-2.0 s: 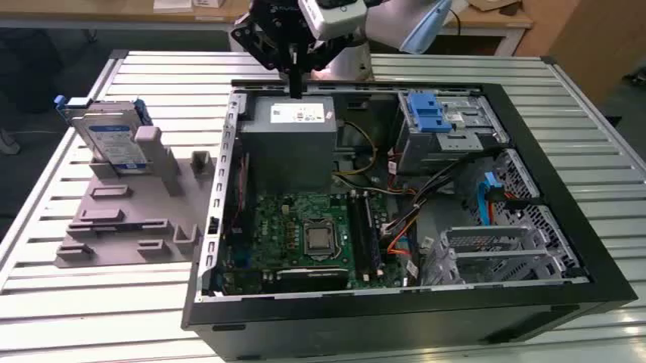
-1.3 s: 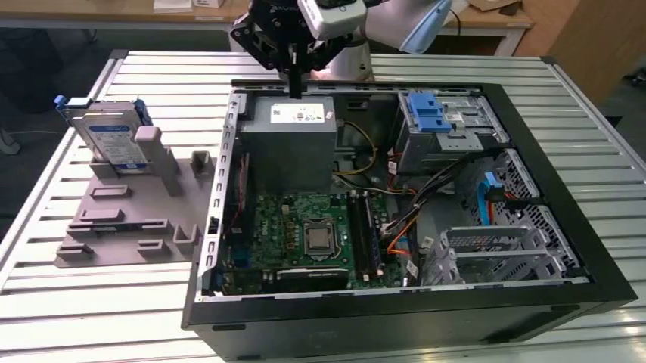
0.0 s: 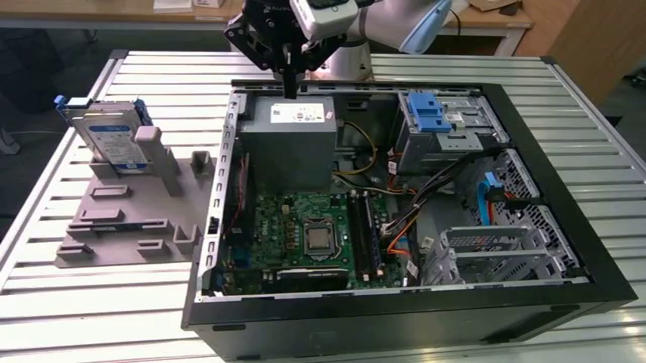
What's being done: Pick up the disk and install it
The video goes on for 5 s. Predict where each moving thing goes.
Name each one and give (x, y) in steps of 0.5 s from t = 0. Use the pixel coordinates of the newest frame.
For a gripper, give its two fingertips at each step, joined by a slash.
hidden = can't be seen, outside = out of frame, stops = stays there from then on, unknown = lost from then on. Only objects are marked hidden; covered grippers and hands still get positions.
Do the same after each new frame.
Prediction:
gripper: (295, 96)/(294, 96) (294, 96)/(293, 96) (291, 96)/(291, 96) (290, 96)/(289, 96) (288, 96)/(287, 96) (285, 97)/(285, 97) (283, 97)/(283, 97) stops

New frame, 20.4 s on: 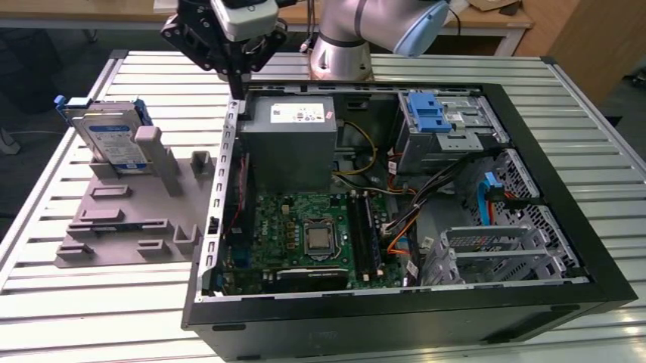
gripper: (244, 97)/(244, 97) (243, 97)/(243, 97) (242, 97)/(241, 97) (241, 97)/(240, 97) (239, 98)/(239, 98) (238, 98)/(237, 98) (236, 98)/(236, 98) (235, 98)/(234, 98) stops

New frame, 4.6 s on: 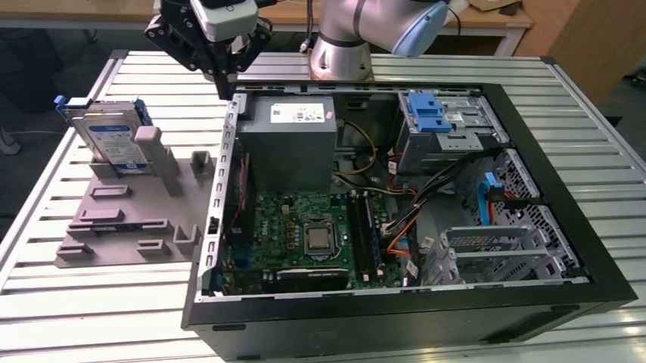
gripper: (232, 98)/(231, 98) (230, 98)/(230, 98) (229, 98)/(229, 98) (228, 98)/(227, 98) (227, 98)/(226, 98) (226, 98)/(225, 98) (224, 98)/(224, 98) (223, 98)/(223, 98) (222, 98)/(222, 98) (221, 98)/(220, 98) (216, 98)/(215, 98)

